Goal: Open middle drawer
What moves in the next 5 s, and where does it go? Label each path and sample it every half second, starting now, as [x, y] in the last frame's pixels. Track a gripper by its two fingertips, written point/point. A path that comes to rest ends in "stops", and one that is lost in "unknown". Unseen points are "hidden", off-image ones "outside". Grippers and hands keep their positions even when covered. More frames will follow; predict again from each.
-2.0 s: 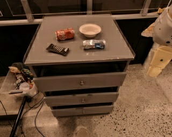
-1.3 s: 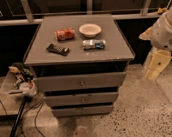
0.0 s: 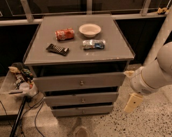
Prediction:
robot gripper: [124, 73]/[126, 113] [119, 75]/[121, 115] [114, 80]/[116, 118] [108, 86]/[109, 122] [107, 89]/[106, 123] [107, 91]/[105, 123] [108, 92]/[104, 123] [105, 90]/[102, 120] [103, 89]/[100, 117] [103, 88]/[100, 116] [103, 88]/[101, 114]

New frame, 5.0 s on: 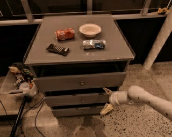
robot gripper: [103, 88]/[101, 114] [102, 88]/[100, 113] [102, 88]/[99, 112] [102, 88]/[99, 111] [101, 88]/[98, 109] [100, 89]/[98, 105] [99, 91]/[98, 98] [99, 92]/[98, 99] [99, 92]/[98, 99] stops

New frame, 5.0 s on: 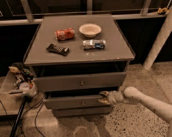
gray wooden drawer: [81, 99] [81, 100] [81, 100] [81, 103] [81, 107] stops
robot gripper: [99, 93]/[98, 100] [99, 94]/[98, 101] [99, 95]/[98, 102] [101, 100]/[100, 107] [104, 108]/[103, 115] [104, 108]/[103, 115] [104, 108]/[103, 114] [107, 103]/[105, 124] [107, 100]/[104, 129] [106, 102]/[103, 126] [103, 106]/[101, 120]

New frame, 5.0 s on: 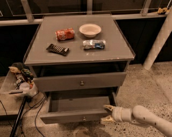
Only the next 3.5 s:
gray wooden drawer: [81, 107] [81, 108] [81, 110] [81, 110] stops
robot gripper: [103, 106]/[101, 120] [104, 109]/[102, 119] [105, 114]/[105, 121] [105, 115]/[104, 121] [105, 117]/[105, 123] [105, 117]/[105, 125] [105, 116]/[104, 131] [109, 109]/[108, 136]

